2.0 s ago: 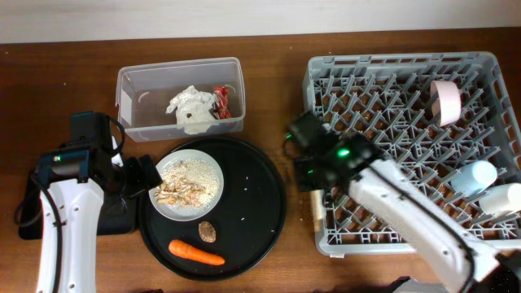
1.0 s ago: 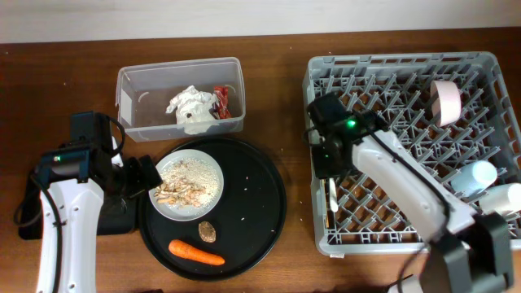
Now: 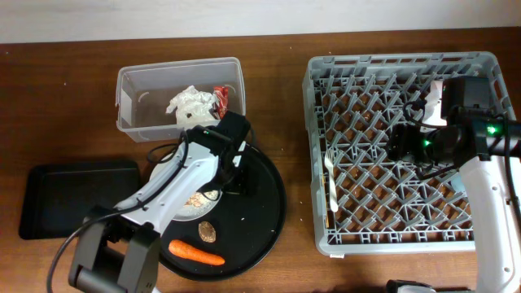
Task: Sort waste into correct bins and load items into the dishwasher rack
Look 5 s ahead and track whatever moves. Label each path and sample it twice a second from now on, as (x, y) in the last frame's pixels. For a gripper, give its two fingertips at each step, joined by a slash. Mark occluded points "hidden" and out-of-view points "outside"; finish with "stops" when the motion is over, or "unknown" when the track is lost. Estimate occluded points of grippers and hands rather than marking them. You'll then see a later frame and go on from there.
light grey plate: (186, 185) (186, 185) (186, 185) (183, 191) (173, 191) (142, 185) (114, 177) (100, 166) (93, 159) (96, 157) (180, 169)
rice and food scraps: (186, 185) (186, 185) (186, 185) (182, 191) (173, 191) (142, 187) (116, 185) (105, 191) (99, 196) stops
robot's left gripper: (216, 188)/(253, 193) (220, 191)/(257, 196) (216, 195)/(251, 202) (221, 201)/(224, 202) (209, 202)/(209, 202) (175, 184)/(175, 184) (151, 172)/(151, 172) (125, 155)/(125, 155) (95, 148)/(95, 148) (96, 146)/(96, 146) (205, 166)/(205, 166)

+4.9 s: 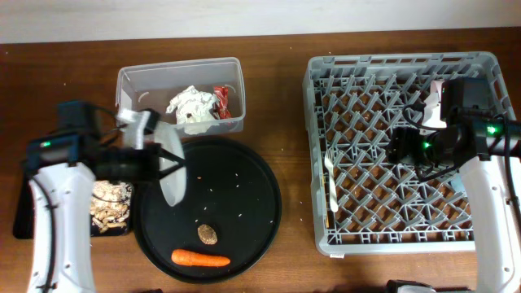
light grey plate: (170, 164) (218, 189) (234, 197) (234, 197) (233, 197) (225, 193) (323, 115) (380, 80) (374, 90) stops
robot's left gripper: (184, 163)/(184, 163) (267, 202)/(267, 202) (168, 171)/(199, 172) (112, 182)/(147, 171) (112, 182)/(147, 171) (112, 182)/(147, 171) (112, 182)/(147, 171) (112, 181)/(147, 171) (112, 181)/(147, 171) (132, 185)/(166, 172) (202, 274)/(232, 244)
robot's right gripper: (387, 151)/(420, 159) (387, 153)/(420, 161) (367, 159)/(403, 164) (240, 215)/(275, 211) (245, 209)/(272, 210) (259, 203)/(260, 203) (320, 124)/(321, 124) (439, 90)/(440, 90) (340, 117)/(366, 111) (299, 156)/(332, 142) (339, 146)/(376, 141)

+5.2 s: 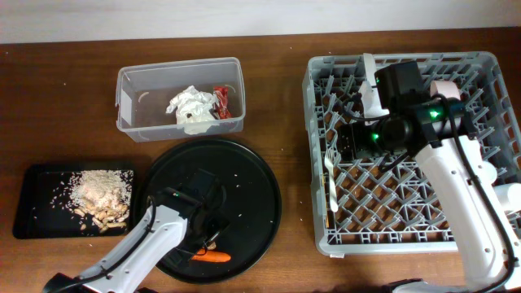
orange carrot: (201, 255) (201, 247) (203, 247) (204, 246) (176, 238) (63, 211) (60, 223) stops
brown food lump: (207, 242) (207, 233) (211, 231) (217, 225) (217, 225) (217, 225) (217, 225) (217, 225) (217, 225) (217, 225) (189, 198)
robot's left gripper: (190, 261)/(220, 232) (173, 235)/(198, 204) (191, 224)/(202, 211) (190, 245)/(207, 229) (187, 228)/(194, 223) (36, 217)/(40, 207) (47, 225)/(52, 215) (57, 223)/(71, 195) (208, 212)/(244, 196) (213, 226)/(224, 221) (114, 182)/(120, 174)

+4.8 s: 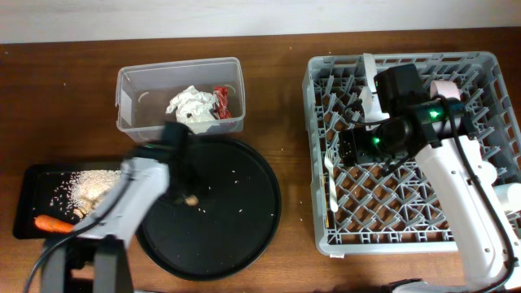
brown food lump: (189, 198) hidden (66, 208) stops
robot's left gripper: (187, 201)/(195, 196) (62, 214)/(70, 198) (153, 156)/(182, 143) (121, 204)/(169, 195) (114, 221)/(163, 211) (115, 221)/(163, 212) (115, 221)/(163, 212) (115, 221)/(163, 212) (130, 188)/(172, 181) (133, 187)/(177, 184) (133, 187)/(177, 184)
robot's right gripper: (341, 154)/(378, 149) (341, 154)/(378, 149) (329, 143)/(368, 138) (381, 155)/(426, 156) (387, 180)/(435, 180) (380, 187)/(429, 181) (369, 178)/(412, 176) stops

